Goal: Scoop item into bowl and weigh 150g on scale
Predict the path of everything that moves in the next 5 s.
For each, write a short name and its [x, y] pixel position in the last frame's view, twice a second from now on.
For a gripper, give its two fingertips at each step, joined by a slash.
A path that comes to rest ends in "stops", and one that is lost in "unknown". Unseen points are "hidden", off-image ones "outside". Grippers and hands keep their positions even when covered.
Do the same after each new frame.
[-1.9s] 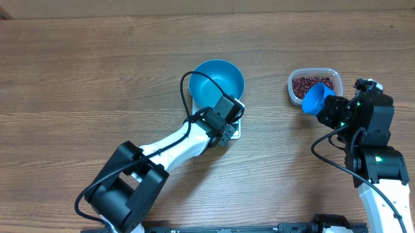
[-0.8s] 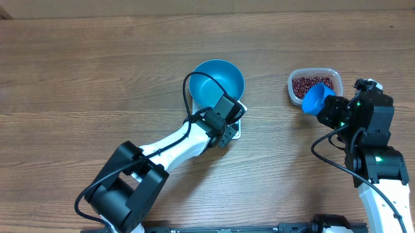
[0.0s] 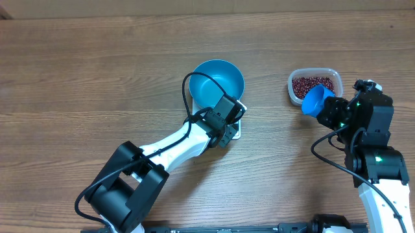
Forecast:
blue measuring scoop: [318, 102] [318, 102] [319, 101] [320, 98] [321, 97] [321, 93] [319, 89] [320, 79] [323, 67] [322, 68] [320, 69]
robot's left gripper: [221, 126]/[221, 126] [221, 126]/[221, 126] [217, 127]/[217, 127] [205, 122]/[219, 134] [197, 120]/[222, 140] [188, 109]/[218, 131] [180, 113]/[208, 136] [173, 106]/[204, 128] [172, 108]/[202, 130] [168, 118]/[198, 139] [171, 120]/[200, 140]
robot's right gripper: [329, 100]/[329, 100] [329, 100]/[329, 100] [330, 99]/[330, 99] [330, 97]/[330, 97] [330, 97]/[330, 97] [331, 92]/[332, 92] [327, 90]/[327, 90] [331, 79]/[331, 79] [338, 68]/[338, 68] [334, 71]/[334, 71] [334, 71]/[334, 71]

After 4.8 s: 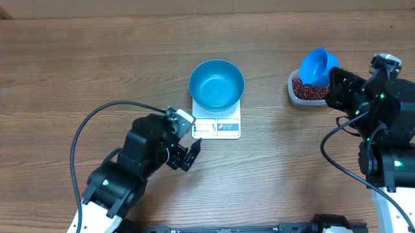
robot's left gripper: [169, 120]/[199, 141] [174, 119]/[202, 139] [173, 101]/[205, 120] [173, 101]/[206, 122] [170, 105]/[202, 125] [171, 106]/[203, 125] [173, 109]/[203, 128] [176, 114]/[205, 132] [178, 121]/[204, 139] [178, 125]/[204, 142] [180, 121]/[206, 139]

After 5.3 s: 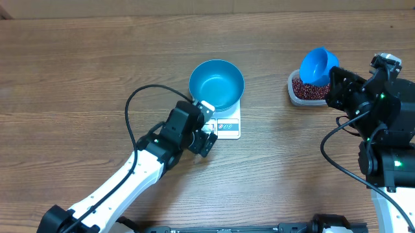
robot's left gripper: [185, 118]/[211, 135] [179, 86]/[210, 105] [170, 73]/[205, 92] [170, 74]/[204, 93] [169, 82]/[203, 100] [178, 89]/[212, 107] [179, 96]/[212, 116] [181, 109]/[214, 128] [175, 114]/[209, 134] stops

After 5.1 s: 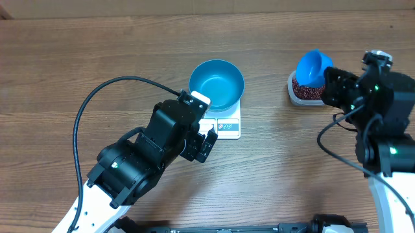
blue measuring scoop: [316, 70] [327, 65] [334, 67] [337, 72] [340, 78] hidden hidden hidden hidden hidden [322, 87]
robot's right gripper: [328, 71]/[328, 71] [329, 58]/[329, 58] [343, 57]/[343, 57] [340, 62]/[340, 62] [336, 66]/[337, 66] [330, 65]/[330, 65] [321, 72]/[321, 72] [324, 73]/[324, 73] [320, 76]/[320, 76] [317, 78]/[317, 78] [311, 79]/[311, 79]

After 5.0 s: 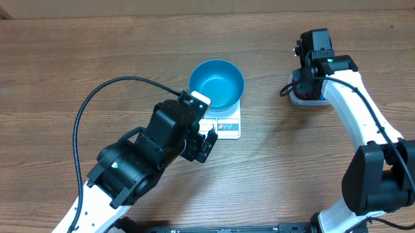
robot's right gripper: [311, 79]/[311, 79] [308, 81]/[308, 81] [307, 80]/[307, 80] [310, 80]/[310, 80] [308, 80]/[308, 80] [308, 80]/[308, 80] [317, 81]/[317, 81] [320, 83]/[320, 83] [326, 82]/[326, 82] [341, 82]/[341, 82] [342, 78]/[342, 78]

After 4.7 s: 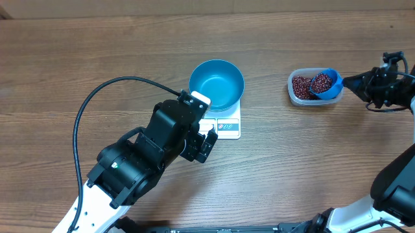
blue measuring scoop: [328, 84] [324, 76] [312, 66] [301, 56] [283, 53] [257, 60] [231, 67] [222, 69] [223, 68] [225, 68] [227, 69]
robot's right gripper: [345, 82]/[345, 82] [341, 75]/[341, 75] [340, 66]/[340, 66] [333, 59]/[333, 59] [298, 47]/[298, 47] [256, 52]/[256, 52] [236, 63]/[236, 63] [227, 68]/[227, 68] [227, 68]/[227, 68] [229, 69]/[229, 69] [231, 70]/[231, 70]

